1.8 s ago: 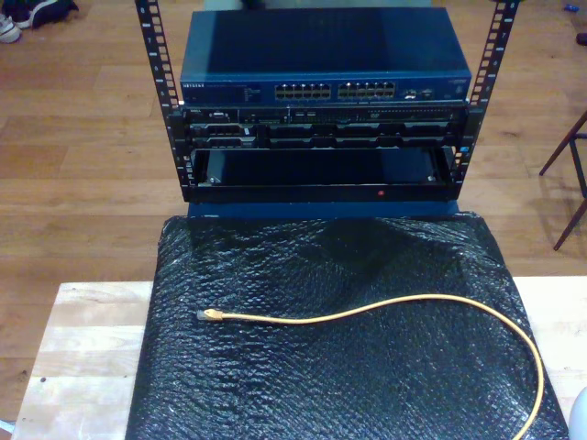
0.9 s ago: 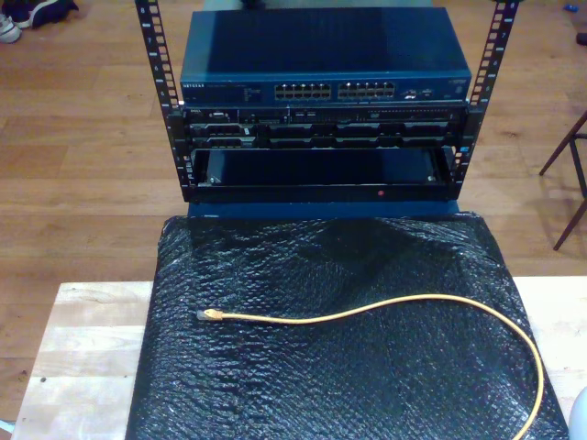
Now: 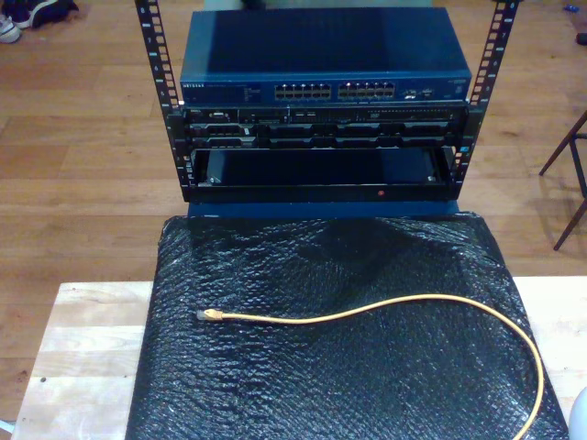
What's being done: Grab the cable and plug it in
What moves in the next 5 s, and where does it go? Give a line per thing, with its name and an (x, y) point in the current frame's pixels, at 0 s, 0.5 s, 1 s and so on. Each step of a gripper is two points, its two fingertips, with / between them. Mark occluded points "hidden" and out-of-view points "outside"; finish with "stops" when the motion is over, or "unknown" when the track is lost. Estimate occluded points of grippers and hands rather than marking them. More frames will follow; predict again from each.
robot's left gripper: outside outside outside outside outside outside outside outside (53, 436)/outside (79, 415)/outside (84, 403)/outside

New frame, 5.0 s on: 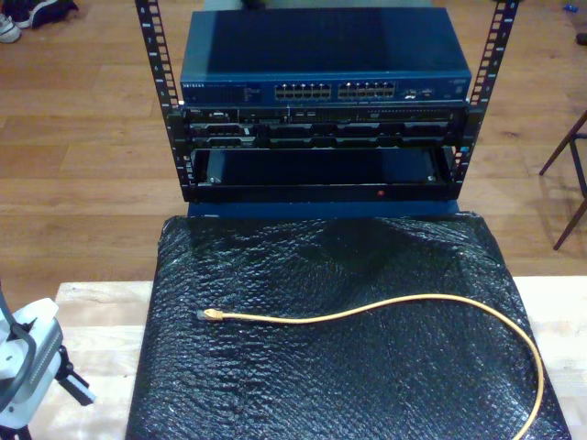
robot's right gripper: outside (548, 255)/(547, 205) (464, 239)/(467, 190) (390, 258)/(391, 209) (326, 287)/(323, 237) (269, 308)/(266, 258) (247, 324)/(250, 275) (228, 326)/(232, 279) (231, 331)/(237, 283) (223, 338)/(230, 298) (224, 332)/(228, 307)

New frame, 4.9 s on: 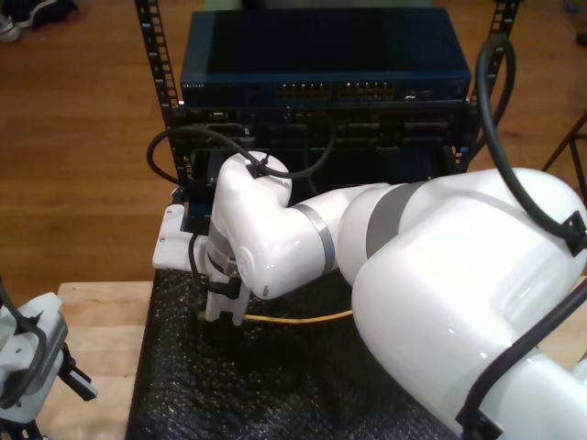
yellow ethernet cable: (413, 299) (413, 299) (414, 298) (415, 298) (415, 298) (415, 297) (416, 297) (418, 296) (429, 299) (439, 303) (449, 306)
robot's left gripper: (89, 396)/outside (89, 396)/outside (89, 396)/outside (89, 396)/outside (89, 396)/outside (89, 396)/outside (89, 396)/outside (89, 396)/outside (111, 373)/(88, 433) (192, 321)/(176, 376) (254, 285)/(243, 334)
robot's right gripper: (224, 334)/(228, 305) (222, 325)/(226, 304) (230, 313)/(233, 292) (232, 321)/(235, 300) (229, 320)/(231, 307) (232, 321)/(233, 312) (232, 321)/(233, 313) (233, 316)/(234, 309) (275, 295)/(275, 288) (315, 268)/(315, 262) (327, 274)/(327, 268)

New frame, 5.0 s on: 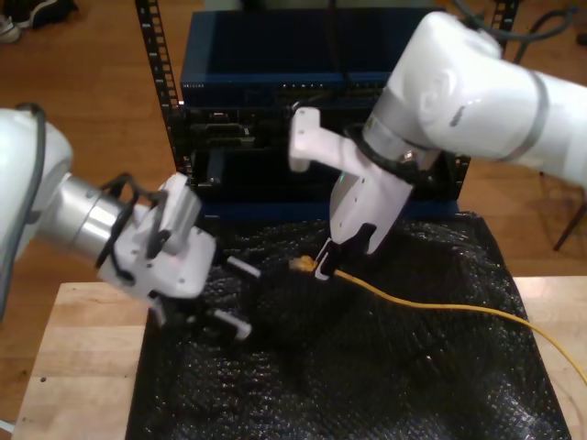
robot's left gripper: (254, 285)/(243, 334) (284, 227)/(280, 274) (301, 231)/(292, 277) (302, 237)/(296, 270) (303, 245)/(300, 264) (308, 234)/(306, 249) (307, 236)/(306, 250) (308, 237)/(307, 249) (306, 237)/(305, 251) (308, 242)/(307, 248) (304, 241)/(303, 246)
robot's right gripper: (327, 274)/(327, 268) (333, 258)/(333, 252) (331, 255)/(331, 249) (330, 255)/(331, 249) (331, 255)/(331, 250) (331, 255)/(332, 249) (339, 249)/(339, 243) (336, 248)/(337, 242) (337, 247)/(337, 241) (336, 248)/(337, 242) (338, 252)/(338, 234)

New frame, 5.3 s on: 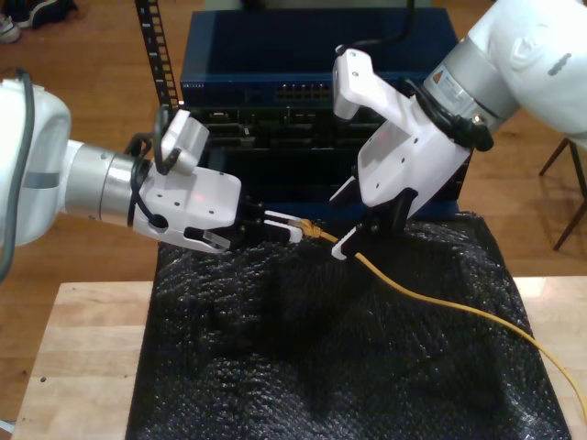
yellow ethernet cable: (454, 305) (449, 308) (447, 305) (445, 302) (445, 297) (440, 300) (430, 305) (429, 304) (432, 302) stops
robot's left gripper: (297, 233)/(297, 238) (286, 229)/(286, 233) (285, 227)/(283, 229) (286, 218)/(283, 220) (283, 209)/(278, 210) (277, 208)/(271, 208) (269, 210)/(263, 209) stops
robot's right gripper: (344, 253)/(342, 208) (351, 232)/(340, 173) (357, 217)/(335, 143) (339, 229)/(319, 147) (329, 234)/(310, 153) (306, 232)/(287, 152) (307, 215)/(292, 145) (301, 212)/(289, 159) (297, 213)/(287, 168) (293, 208)/(286, 176) (291, 207)/(284, 178)

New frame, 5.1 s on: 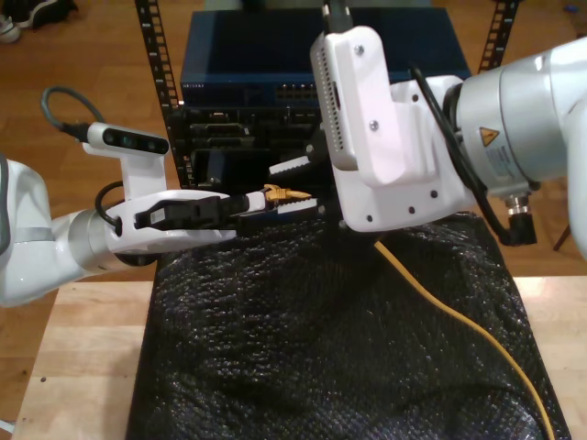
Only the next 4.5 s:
yellow ethernet cable: (433, 301) (434, 298) (438, 294) (440, 290) (439, 288) (450, 282) (479, 270) (504, 263) (511, 274) (512, 283)
robot's left gripper: (269, 214)/(262, 213) (269, 214)/(262, 213) (269, 214)/(262, 213) (269, 214)/(263, 214) (270, 214)/(254, 212) (281, 215)/(229, 207) (275, 200)/(236, 194) (232, 192)/(208, 191) (136, 192)/(120, 215) (17, 235)/outside
robot's right gripper: (291, 207)/(284, 178) (289, 208)/(284, 181) (288, 206)/(283, 183) (284, 206)/(281, 189) (283, 203)/(280, 191) (276, 190)/(274, 179) (327, 147)/(327, 136) (402, 165)/(403, 157) (422, 214)/(423, 207) (423, 232)/(424, 225)

